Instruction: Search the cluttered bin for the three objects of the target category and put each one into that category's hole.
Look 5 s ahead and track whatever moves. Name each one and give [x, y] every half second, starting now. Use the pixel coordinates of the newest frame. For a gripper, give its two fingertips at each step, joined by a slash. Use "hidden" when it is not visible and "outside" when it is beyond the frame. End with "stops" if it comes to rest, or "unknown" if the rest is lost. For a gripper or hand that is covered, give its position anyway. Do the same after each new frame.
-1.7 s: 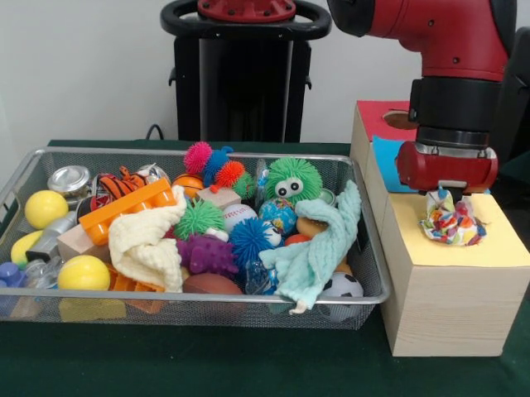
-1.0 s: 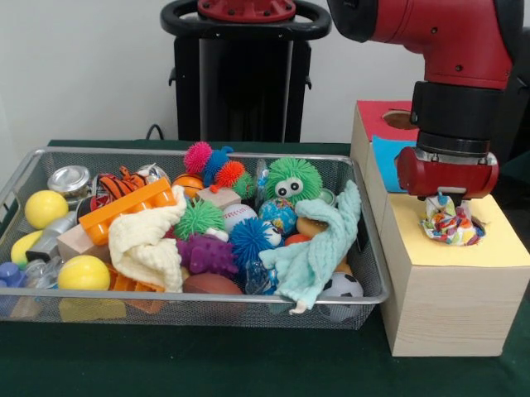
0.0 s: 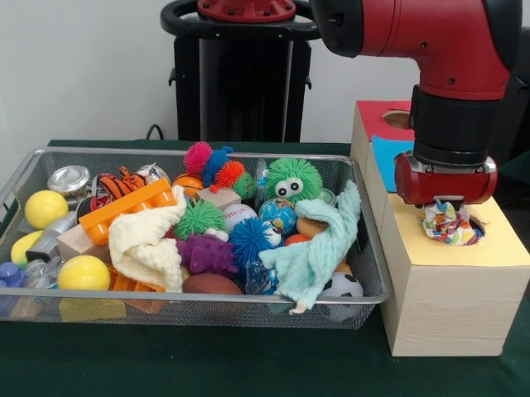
crumpled multicolored paper: [451, 225] [451, 225] [451, 225] [451, 225] [451, 225] [452, 225] [454, 225] [451, 225] [450, 225] [450, 221] [450, 214]
gripper: [428, 253]/[428, 253] [428, 252]/[428, 252] [428, 253]/[428, 253] [429, 253]/[429, 253] [429, 253]/[429, 253] [435, 253]/[429, 253] [436, 253]/[429, 253] [431, 253]/[429, 253] [428, 253]/[428, 253] [431, 244]/[431, 244] [430, 217]/[430, 217]

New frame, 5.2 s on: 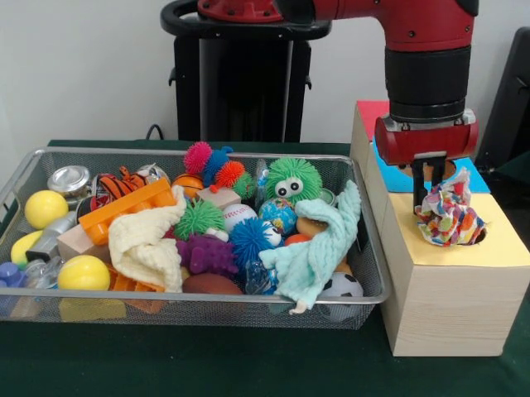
crumpled multicolored paper: [450, 212] [452, 213] [451, 213] [452, 211] [453, 210] [457, 210] stops
gripper: [421, 214]/[421, 214] [421, 213]/[421, 213] [421, 215]/[417, 215] [442, 214]/[411, 216] [441, 214]/[410, 216] [418, 208]/[387, 209] [368, 191]/[338, 189] [352, 169]/[322, 166] [306, 133]/[275, 128] [235, 60]/[200, 54] [239, 54]/[204, 50]

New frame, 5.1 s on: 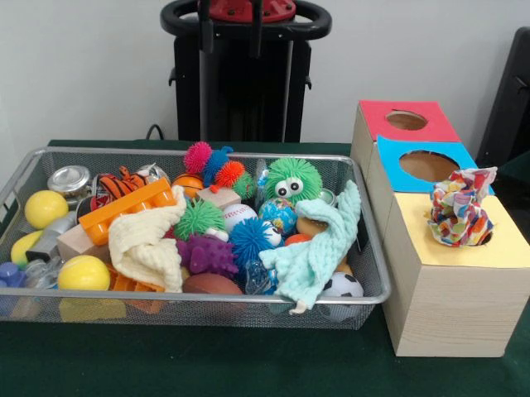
gripper: [247, 63]/[213, 59] [282, 98]/[248, 97] [305, 107]/[271, 106] [343, 93]/[309, 92] [359, 85]/[359, 85] [367, 84]/[367, 84] [399, 88]/[399, 88] [444, 85]/[444, 85] [448, 108]/[448, 108] [445, 121]/[445, 121] [424, 119]/[424, 119]

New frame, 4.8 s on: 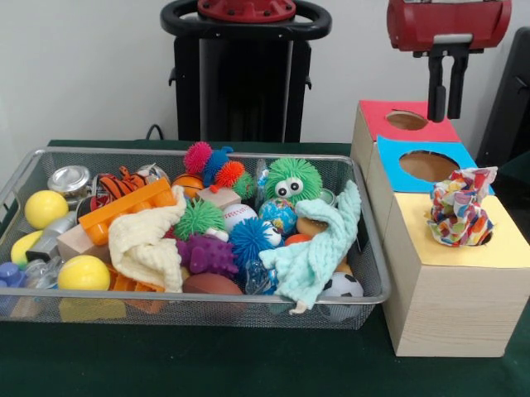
gripper: [436, 120]/[436, 120] [421, 118]/[421, 118] [424, 107]/[424, 107] [416, 107]/[416, 107] [395, 108]/[395, 108] [397, 103]/[397, 103] [385, 94]/[385, 94] [387, 79]/[387, 79] [389, 103]/[389, 103] [406, 130]/[406, 130] [431, 140]/[431, 140]

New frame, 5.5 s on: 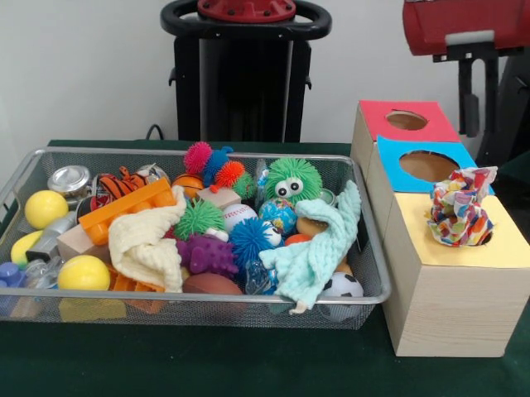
gripper: [473, 134]/[473, 134] [492, 137]/[492, 137] [473, 161]/[473, 161] [457, 171]/[457, 171] [454, 173]/[454, 173] [448, 181]/[448, 181] [461, 190]/[461, 190] [444, 210]/[444, 210] [410, 231]/[410, 231] [411, 234]/[411, 234] [420, 227]/[420, 227]

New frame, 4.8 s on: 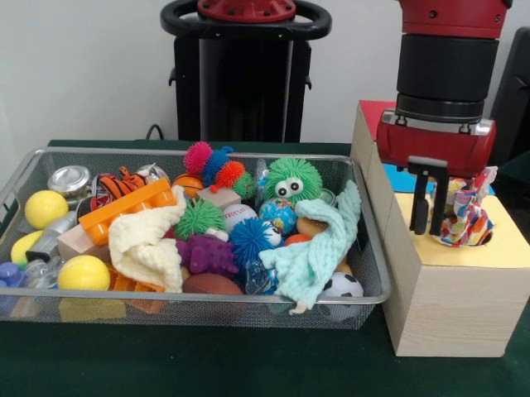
crumpled multicolored paper: [461, 209] [461, 209] [461, 209] [461, 209] [461, 209] [461, 209] [468, 209] [472, 209] [465, 207] stops
gripper: [416, 232]/[416, 232] [416, 217]/[416, 217] [407, 216]/[407, 216] [411, 213]/[411, 213] [395, 207]/[395, 207] [403, 201]/[403, 201] [424, 189]/[424, 189] [472, 171]/[472, 171] [494, 160]/[494, 160] [486, 155]/[486, 155] [476, 160]/[476, 160]

